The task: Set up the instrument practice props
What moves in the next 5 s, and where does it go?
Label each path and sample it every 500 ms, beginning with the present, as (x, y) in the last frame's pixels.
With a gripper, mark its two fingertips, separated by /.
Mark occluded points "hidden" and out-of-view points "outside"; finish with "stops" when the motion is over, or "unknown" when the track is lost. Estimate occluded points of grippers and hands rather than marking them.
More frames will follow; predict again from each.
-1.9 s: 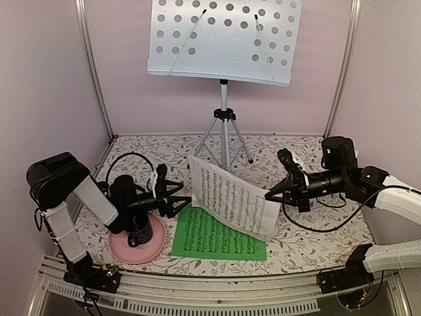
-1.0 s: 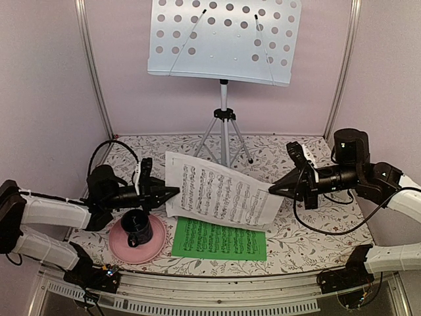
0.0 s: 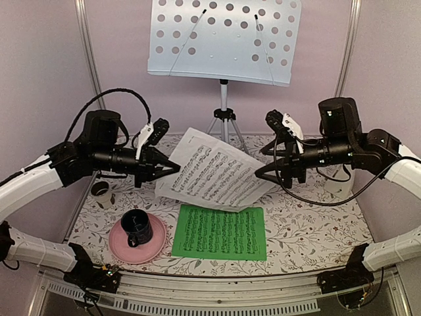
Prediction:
white sheet music: (214, 172) (214, 178) (222, 183) (227, 173) (240, 112) (258, 55) (257, 35) (252, 30) (249, 30) (245, 33) (233, 34)
robot's left gripper: (179, 168)/(179, 168) (186, 177)/(186, 177) (190, 178)/(190, 178) (184, 158)/(189, 175) (164, 106)/(178, 121) (164, 42)/(180, 49) (175, 24)/(189, 29) (187, 27)/(197, 32) (191, 31)/(193, 32) (189, 32)/(189, 32) (197, 31)/(197, 31)
robot's right gripper: (255, 174)/(262, 152) (239, 178)/(245, 155) (233, 185)/(234, 178) (234, 180)/(234, 180) (256, 109)/(256, 109) (277, 53)/(277, 53) (277, 32)/(277, 32) (277, 18)/(277, 18) (271, 23)/(271, 23) (271, 24)/(272, 24) (257, 19)/(257, 19)

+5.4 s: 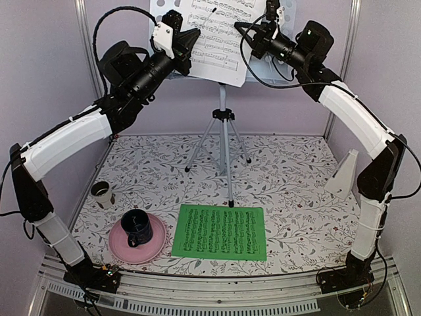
white sheet music: (219, 33) (209, 31) (200, 32) (197, 34) (197, 34) (201, 36) (199, 31) (193, 22) (190, 24) stops
robot's left gripper: (198, 32)/(199, 32) (198, 33)/(199, 33) (199, 33)/(199, 33) (195, 30)/(201, 34) (193, 31)/(208, 40) (160, 26)/(178, 34) (145, 41)/(161, 45) (128, 46)/(144, 50) (129, 36)/(142, 41) (135, 18)/(146, 21) (144, 21)/(148, 22)
robot's right gripper: (236, 24)/(236, 24) (225, 21)/(226, 20) (216, 25)/(218, 23) (214, 26)/(219, 19) (213, 30)/(225, 17) (221, 39)/(226, 33) (224, 31)/(224, 31) (223, 27)/(223, 26) (220, 31)/(220, 31) stops

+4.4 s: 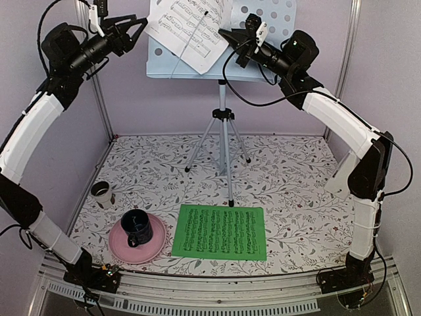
robot's left gripper: (135, 18)/(146, 22) (144, 21)/(148, 21) (141, 36)/(141, 36) (146, 60)/(146, 60) (149, 68)/(149, 68) (144, 68)/(151, 71) (130, 74)/(145, 79) (128, 81)/(143, 87) (129, 76)/(143, 82) stops
robot's right gripper: (220, 31)/(221, 30) (221, 31)/(221, 30) (222, 28)/(224, 27) (224, 26)/(224, 26) (224, 23)/(227, 21) (221, 26)/(235, 14) (225, 29)/(247, 13) (240, 27)/(254, 19) (233, 51)/(240, 50) (229, 56)/(236, 57) (227, 60)/(227, 60)

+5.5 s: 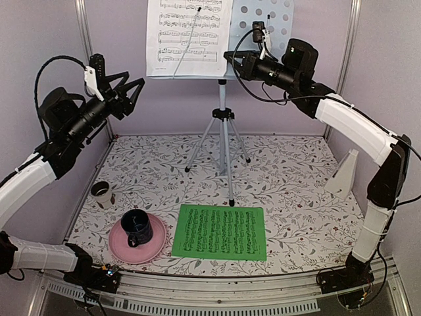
green sheet music: (220, 232) (220, 232) (220, 232) (220, 232) (220, 232) (220, 232) (220, 231) (220, 229) (224, 215) (231, 205) (229, 196)
robot's left gripper: (129, 74)/(143, 81) (129, 80)/(145, 87) (133, 117)/(148, 125) (167, 167)/(178, 175) (170, 168)/(181, 176) (172, 171)/(182, 179) (172, 170)/(182, 178) (172, 167)/(185, 176) (173, 176)/(184, 187) (178, 187)/(180, 193) (184, 171)/(184, 171)
robot's right gripper: (226, 55)/(226, 55) (224, 55)/(232, 53) (252, 68)/(267, 63) (256, 163)/(268, 160) (258, 199)/(267, 198) (257, 208)/(263, 207) (256, 209)/(258, 208) (254, 197)/(254, 196) (257, 181)/(257, 180) (267, 169)/(267, 169) (267, 175)/(274, 160)

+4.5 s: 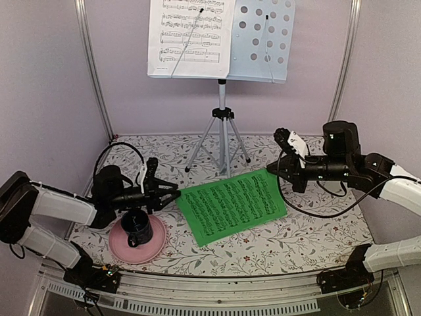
green sheet music: (231, 205) (229, 196) (217, 191) (218, 191) (226, 187) (236, 159) (245, 122) (244, 111) (247, 64) (242, 32) (224, 36)
robot's left gripper: (178, 187)/(180, 193) (184, 171)/(184, 171) (200, 149)/(200, 149) (207, 151)/(207, 151) (210, 150)/(210, 150) (172, 130)/(186, 147) (195, 139)/(200, 166) (206, 122)/(206, 122) (207, 51)/(207, 51) (207, 14)/(207, 14) (192, 20)/(192, 20)
robot's right gripper: (267, 169)/(267, 169) (267, 175)/(274, 160) (229, 159)/(242, 135) (210, 161)/(228, 145) (219, 179)/(227, 173) (240, 146)/(241, 146) (269, 104)/(269, 104) (274, 101)/(274, 101) (282, 64)/(292, 62) (284, 20)/(297, 21) (270, 36)/(283, 36)

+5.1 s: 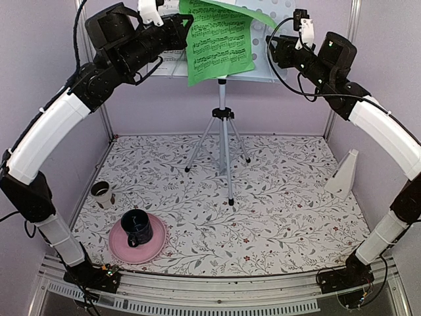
white sheet music: (191, 28) (191, 28) (191, 28) (192, 28) (195, 29) (199, 30) (213, 36) stops
green sheet music: (222, 37) (225, 32) (233, 30) (233, 27) (237, 27) (244, 27) (249, 30) stops
robot's left gripper: (191, 19)/(191, 19) (189, 10)/(189, 10) (201, 17)/(201, 17) (200, 14)/(200, 14) (198, 12)/(198, 12) (212, 11)/(212, 11) (222, 23)/(222, 23) (218, 24)/(226, 24) (211, 21)/(221, 21) (209, 37)/(226, 40) (199, 47)/(217, 49)
robot's right gripper: (268, 38)/(281, 38) (267, 35)/(272, 35) (269, 34)/(270, 34) (262, 37)/(270, 37) (262, 37)/(263, 37) (259, 37)/(260, 37) (256, 38)/(257, 38) (252, 45)/(263, 42) (293, 32)/(305, 32) (291, 42)/(299, 41) (298, 48)/(303, 49)

